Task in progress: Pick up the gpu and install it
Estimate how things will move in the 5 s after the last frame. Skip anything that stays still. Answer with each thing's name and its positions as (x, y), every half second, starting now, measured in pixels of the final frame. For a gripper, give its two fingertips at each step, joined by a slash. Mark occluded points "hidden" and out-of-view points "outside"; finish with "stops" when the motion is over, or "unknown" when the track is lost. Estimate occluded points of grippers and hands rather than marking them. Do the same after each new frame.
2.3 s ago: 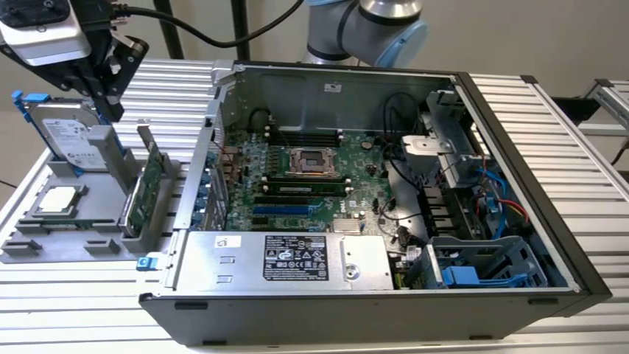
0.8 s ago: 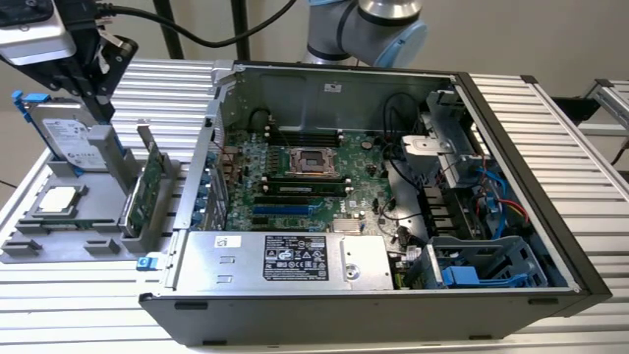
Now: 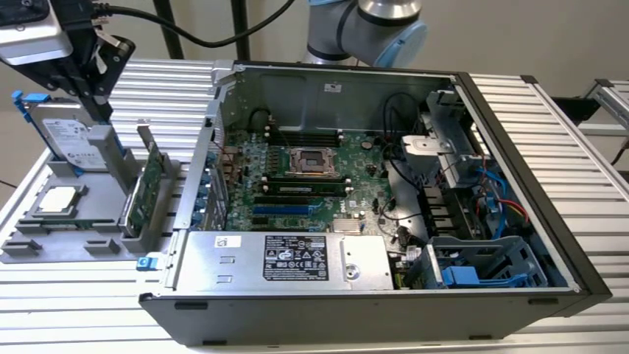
gripper: (110, 117)/(110, 117) (108, 117)/(108, 117) (107, 117)/(107, 117) (105, 117)/(105, 117) (105, 117)/(105, 117) (105, 117)/(105, 117) (138, 110)/(61, 107) stops

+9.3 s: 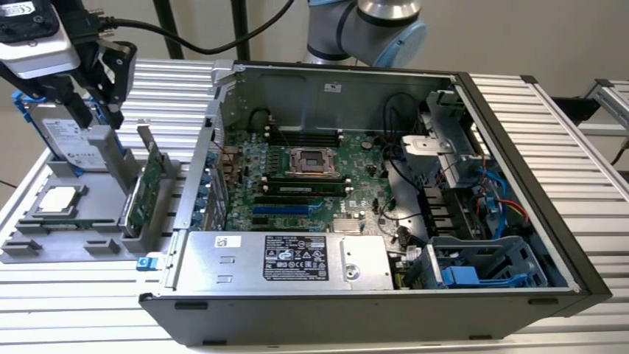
gripper: (142, 117)/(65, 116) (142, 118)/(65, 116) (142, 118)/(65, 117) (142, 120)/(66, 119) (143, 122)/(67, 121) (143, 124)/(68, 123) (143, 126)/(69, 124) (144, 128)/(69, 126) stops

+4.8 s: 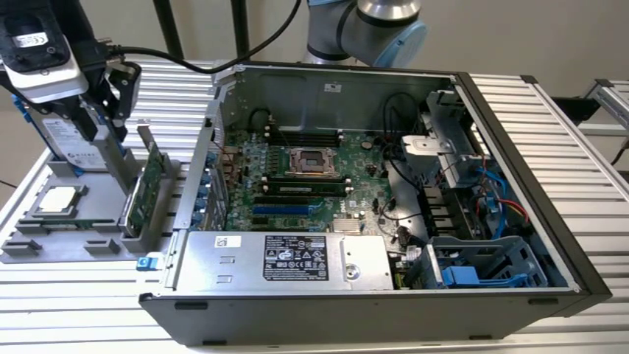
gripper: (145, 131)/(71, 129) (145, 132)/(72, 129) (146, 133)/(73, 131) (146, 135)/(74, 132) (147, 136)/(75, 134) (147, 137)/(75, 135) (148, 138)/(76, 136) stops

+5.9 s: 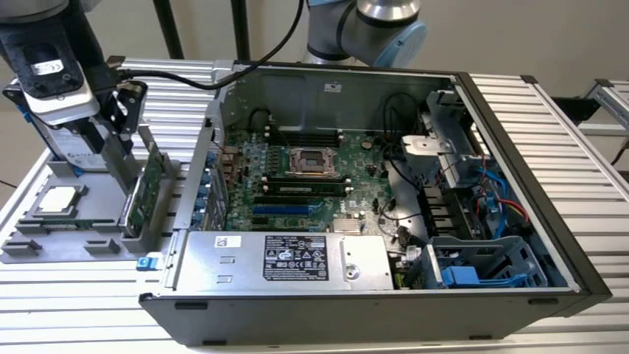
gripper: (150, 144)/(80, 142) (151, 145)/(81, 143) (151, 147)/(81, 144) (152, 148)/(82, 146) (152, 149)/(83, 147) (153, 150)/(84, 148) (153, 152)/(85, 149) (154, 153)/(86, 151) stops

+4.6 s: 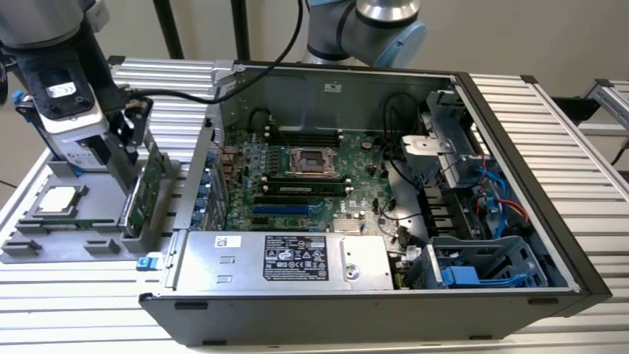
gripper: (155, 156)/(87, 154) (156, 157)/(88, 155) (156, 158)/(89, 156) (156, 159)/(90, 157) (157, 160)/(90, 158) (157, 161)/(91, 159) (157, 161)/(91, 159) (158, 162)/(92, 160) (158, 164)/(92, 162) stops

